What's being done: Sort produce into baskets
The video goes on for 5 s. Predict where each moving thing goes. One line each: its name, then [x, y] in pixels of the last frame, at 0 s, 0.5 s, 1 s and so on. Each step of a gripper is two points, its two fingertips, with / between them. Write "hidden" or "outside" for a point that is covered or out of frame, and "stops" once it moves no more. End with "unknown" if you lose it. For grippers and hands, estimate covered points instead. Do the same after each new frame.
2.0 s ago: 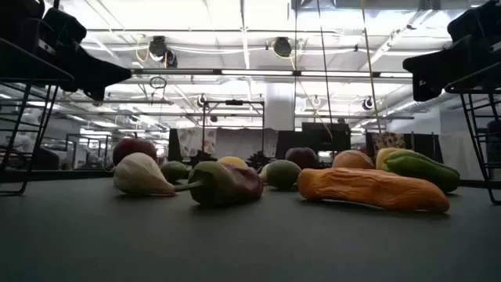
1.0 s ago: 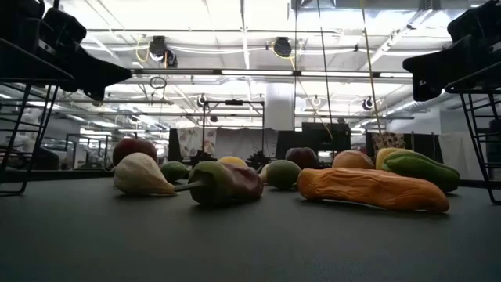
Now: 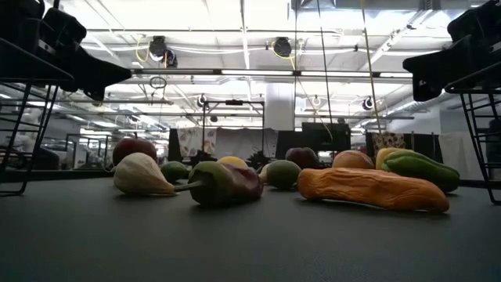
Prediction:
left gripper: [131, 74]/[129, 75] [131, 74]/[129, 75] [131, 74]/[129, 75] [132, 75]/[130, 76] [134, 75]/[132, 76] [134, 75]/[132, 76] [134, 75]/[132, 76] [133, 64]/[132, 65] outside outside [159, 23]/[157, 25]

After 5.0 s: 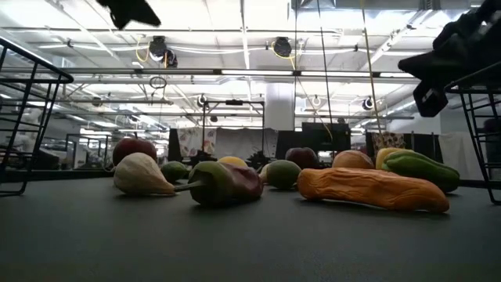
left gripper: [159, 23]/[157, 25] [180, 40]/[178, 42] [175, 61]/[173, 63] [177, 111]/[179, 111] [174, 147]/[186, 150] [150, 151]/[177, 161] [129, 178]/[155, 176] [124, 187]/[151, 181] outside outside outside
right gripper: [398, 64]/[399, 67] [381, 20]/[384, 22] [350, 66]/[352, 68] [336, 71]/[339, 74] [331, 74]/[334, 78] [332, 75]/[335, 78] [332, 75]/[335, 78] [332, 75]/[335, 78] [333, 76]/[336, 79] [336, 77]/[339, 80] [338, 79]/[341, 82]

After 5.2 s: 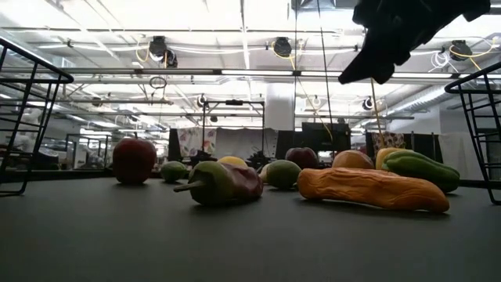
left gripper: outside outside outside outside [127, 17]/[137, 10] [170, 41]/[175, 38] [193, 59]/[196, 57] [202, 72]/[206, 70] [208, 80]/[211, 78] stops
right gripper: [339, 79]/[342, 82] [333, 73]/[336, 77] [327, 68]/[330, 71] [310, 66]/[314, 71] [290, 66]/[295, 74] [284, 68]/[296, 74] [287, 92]/[298, 95] [295, 130]/[302, 132] [300, 154]/[304, 155] [301, 157]/[305, 157] [303, 148]/[307, 149]

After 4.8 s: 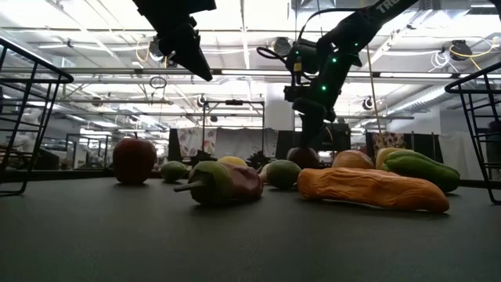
dark red apple: [303, 163] [308, 145] [354, 65] hidden [499, 56] hidden hidden hidden hidden hidden hidden
left gripper: [208, 80]/[211, 78] [208, 81]/[211, 79] [189, 77]/[192, 75] [177, 58]/[180, 56] [175, 57]/[179, 55] [175, 59]/[179, 57] [175, 60]/[179, 57] [175, 59]/[179, 57] [178, 58]/[182, 55] [177, 58]/[181, 56] [186, 52]/[189, 49]
right gripper: [301, 157]/[305, 157] [306, 135]/[310, 137] [353, 53]/[351, 59] outside outside outside outside outside [360, 34]/[350, 33] [331, 66]/[321, 67] [294, 72]/[297, 74]

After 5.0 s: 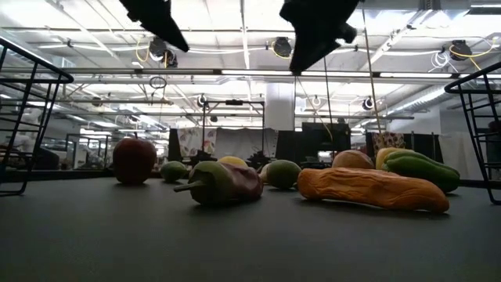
green lime: [283, 175] [283, 175] [285, 174] [291, 175] [292, 175] [297, 161] [361, 38] hidden hidden hidden hidden
left gripper: [186, 52]/[189, 49] [182, 57]/[187, 54] [175, 57]/[180, 54] [176, 56]/[180, 53] [186, 50]/[189, 46] [189, 47]/[193, 43] [189, 47]/[193, 43] [190, 47]/[193, 43] [193, 43]/[197, 39] [196, 40]/[200, 36] [196, 39]/[204, 37]
right gripper: [294, 72]/[297, 74] [268, 118]/[272, 118] [277, 157]/[275, 156] [287, 187]/[285, 183] [288, 187]/[287, 183] [292, 168]/[293, 168] [353, 36]/[355, 44] outside outside outside outside

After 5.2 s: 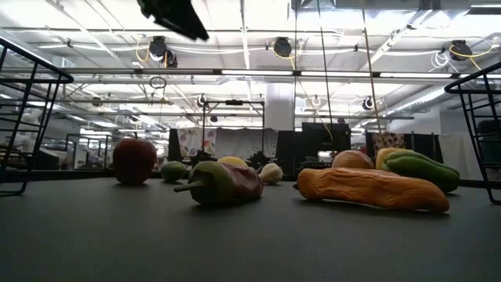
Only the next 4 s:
red and green chili pepper: [224, 183] [224, 183] [224, 183] [224, 183] [224, 183] [222, 184] [222, 184] [210, 182] [201, 181]
left gripper: [195, 40]/[207, 38] [223, 106]/[240, 108] [226, 128]/[243, 124] [224, 135]/[238, 124] [227, 134]/[242, 115] [227, 161]/[250, 151] [225, 177]/[255, 174] [217, 185]/[245, 189] [208, 191]/[228, 199]

